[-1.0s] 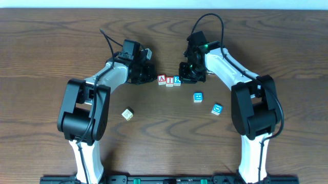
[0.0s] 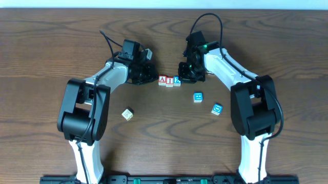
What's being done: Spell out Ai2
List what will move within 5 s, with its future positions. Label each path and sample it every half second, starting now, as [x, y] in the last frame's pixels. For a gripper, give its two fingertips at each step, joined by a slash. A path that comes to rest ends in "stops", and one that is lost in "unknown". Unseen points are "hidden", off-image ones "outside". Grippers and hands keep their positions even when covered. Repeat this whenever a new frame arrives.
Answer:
robot's left gripper: [158, 78]/[158, 77] [155, 77]/[155, 77] [141, 61]/[142, 61] [116, 115]/[117, 115] [97, 125]/[124, 134] [92, 126]/[120, 133] [66, 115]/[96, 111] [77, 117]/[103, 114] stops
robot's right gripper: [182, 82]/[182, 82] [184, 81]/[184, 81] [202, 61]/[202, 61] [219, 92]/[219, 92] [207, 126]/[234, 124] [207, 126]/[233, 125] [207, 126]/[233, 125] [207, 126]/[233, 125] [207, 126]/[233, 125] [207, 126]/[233, 125] [215, 116]/[244, 112]

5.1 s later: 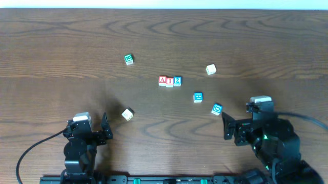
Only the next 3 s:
robot's right gripper: [223, 113]/[252, 109] [227, 126]/[255, 124] [226, 131]/[252, 129] stops

